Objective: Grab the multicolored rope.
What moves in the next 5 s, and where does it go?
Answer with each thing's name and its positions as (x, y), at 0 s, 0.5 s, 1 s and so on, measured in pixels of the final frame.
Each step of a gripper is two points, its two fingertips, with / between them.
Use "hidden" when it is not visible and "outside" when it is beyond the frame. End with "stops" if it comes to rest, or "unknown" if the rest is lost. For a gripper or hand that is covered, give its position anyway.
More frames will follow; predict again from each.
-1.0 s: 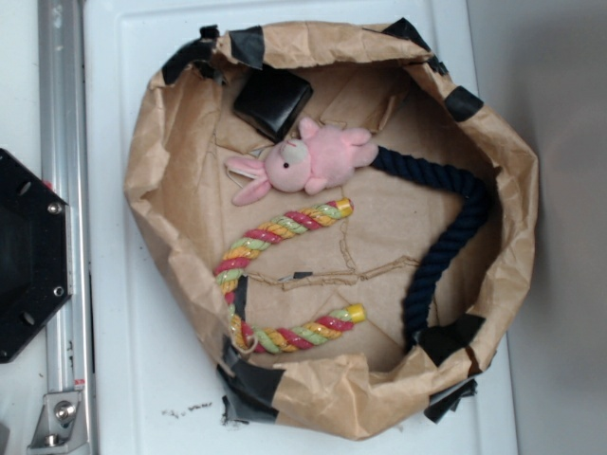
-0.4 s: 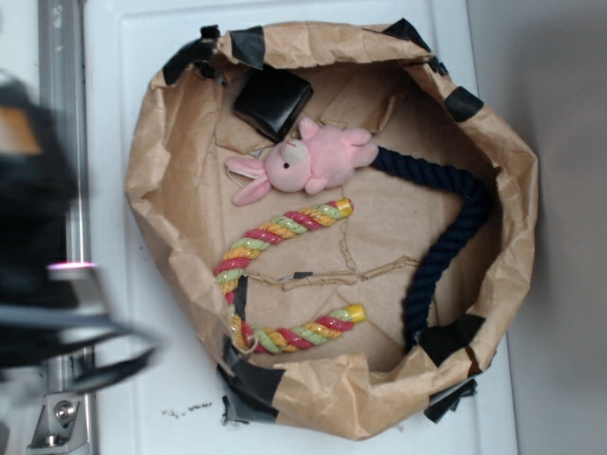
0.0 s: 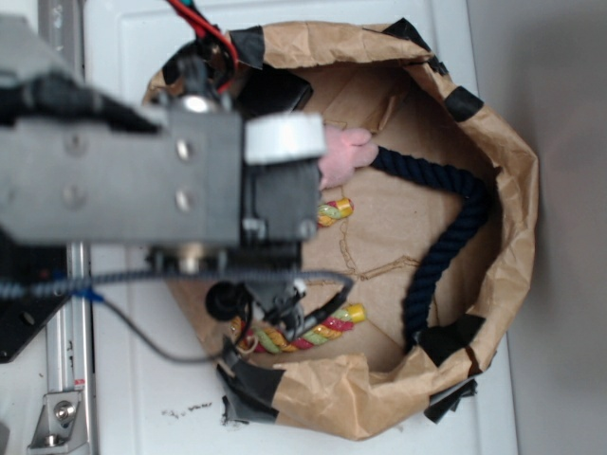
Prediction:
multicolored rope: (279, 279) (279, 279) (279, 279) (288, 281) (294, 279) (299, 279) (300, 279) (300, 279) (300, 279) (302, 280) (306, 284)
pink plush bunny: (307, 161) (307, 161) (307, 161) (307, 161) (307, 161) (307, 161) (307, 161) (307, 161) (307, 161) (316, 158) (343, 149)
robot's right gripper: (211, 194)/(269, 289) (202, 228)/(255, 302) (224, 275)/(270, 347) (251, 289)/(295, 359) (271, 291)/(291, 329) (276, 248)/(290, 272) (320, 160)/(337, 181) (283, 181)/(323, 221) (291, 213)/(343, 274) (305, 218)/(357, 275) (334, 236)/(357, 274)

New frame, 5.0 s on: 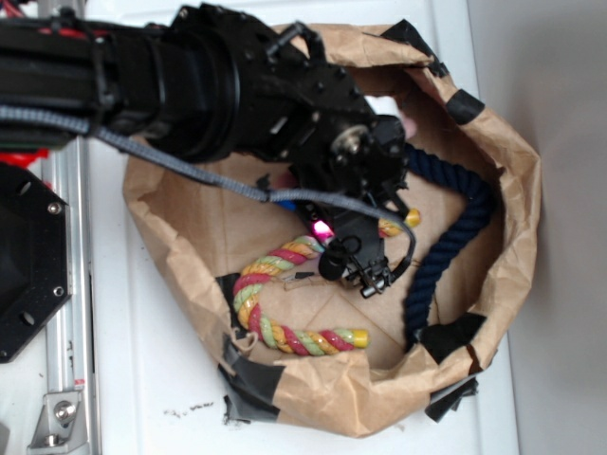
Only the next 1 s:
pink plush bunny: (343, 149) (363, 154) (368, 157)
robot's right gripper: (334, 236)/(357, 274) (346, 258)/(352, 287) (342, 260)/(346, 288)

